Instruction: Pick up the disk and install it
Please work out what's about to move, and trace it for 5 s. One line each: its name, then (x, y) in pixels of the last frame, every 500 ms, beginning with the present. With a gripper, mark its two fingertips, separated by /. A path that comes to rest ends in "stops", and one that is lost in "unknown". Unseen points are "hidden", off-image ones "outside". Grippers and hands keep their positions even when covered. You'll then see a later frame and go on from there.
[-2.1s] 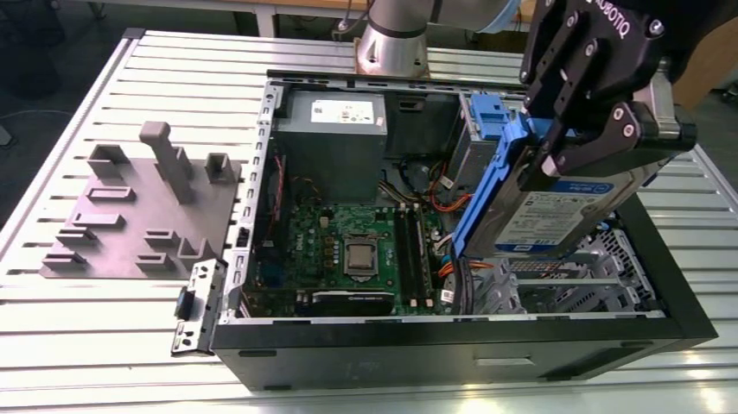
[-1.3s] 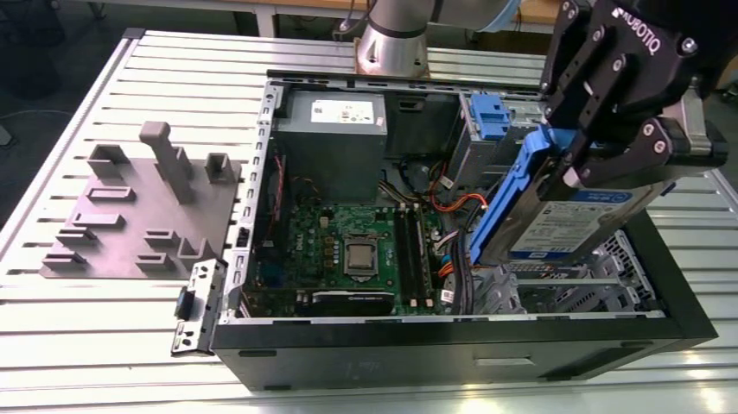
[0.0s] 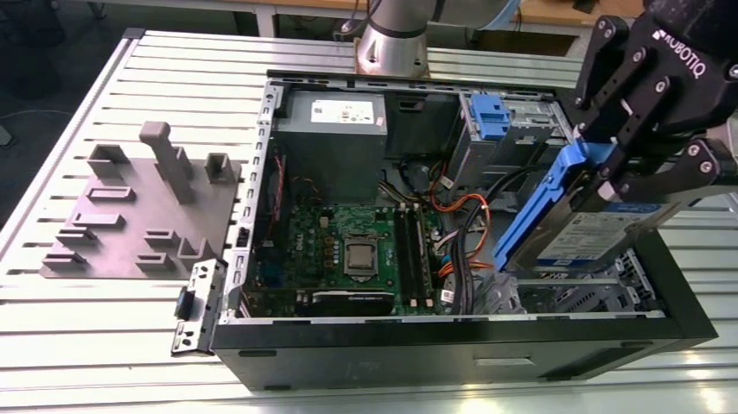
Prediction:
hard disk in blue caddy: (596, 212) (603, 214) (608, 215) (610, 215) (611, 215) (613, 215) (615, 215) (613, 217) (611, 220) (609, 222) (607, 224)
gripper: (573, 175)/(585, 204) (580, 178)/(592, 206) (586, 180)/(600, 209) (589, 179)/(603, 208) (589, 177)/(603, 205) (590, 178)/(603, 206) (588, 182)/(601, 209) (586, 186)/(598, 213) (583, 191)/(595, 219) (580, 196)/(592, 223) (580, 197)/(592, 224)

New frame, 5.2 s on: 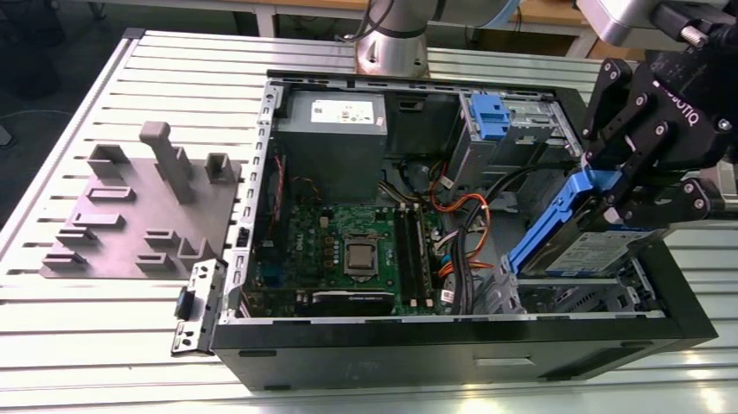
hard disk in blue caddy: (607, 225) (589, 241) (571, 256) (554, 271) (543, 281) stops
gripper: (580, 197)/(592, 224) (579, 196)/(592, 225) (576, 195)/(591, 230) (571, 202)/(586, 237) (568, 216)/(576, 236) (567, 230)/(568, 233) (563, 236)/(563, 236) (562, 236)/(563, 236) (562, 236)/(563, 236) (560, 238)/(560, 239) (556, 243)/(556, 244)

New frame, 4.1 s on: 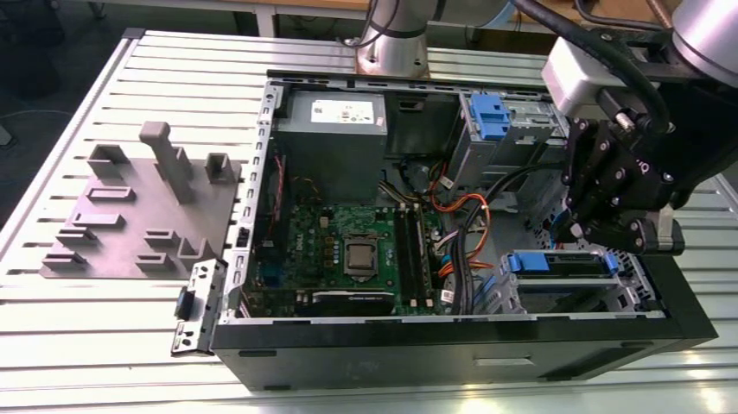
gripper: (562, 236)/(563, 236) (559, 239)/(559, 240) (555, 244)/(555, 245) (550, 249)/(550, 250) (549, 251)/(549, 252) (548, 252)/(548, 252) (548, 252)/(548, 252) (549, 252)/(549, 252) (563, 252)/(563, 252) (577, 252)/(577, 252) (587, 252)/(588, 252)

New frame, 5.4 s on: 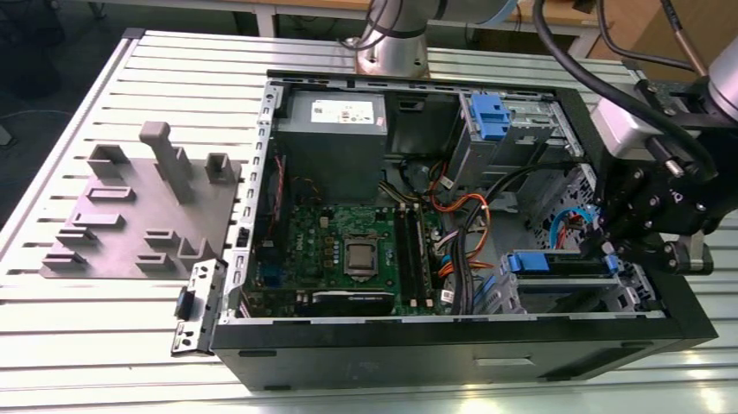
gripper: (594, 252)/(594, 252) (603, 252)/(603, 252) (614, 251)/(614, 251) (617, 245)/(617, 245) (614, 236)/(615, 237) (612, 227)/(612, 228) (610, 220)/(610, 220) (609, 218)/(609, 218) stops

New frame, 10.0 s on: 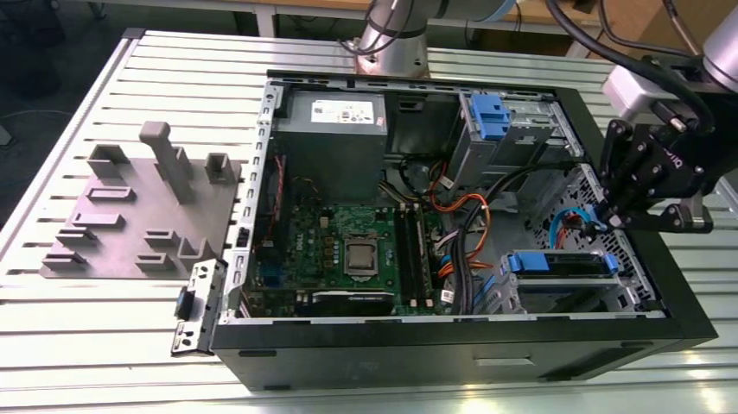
gripper: (598, 223)/(601, 229) (596, 227)/(599, 233) (596, 232)/(599, 238) (596, 232)/(599, 238) (594, 232)/(597, 238) (594, 236)/(597, 242) (595, 243)/(597, 249) (591, 248)/(594, 254) stops

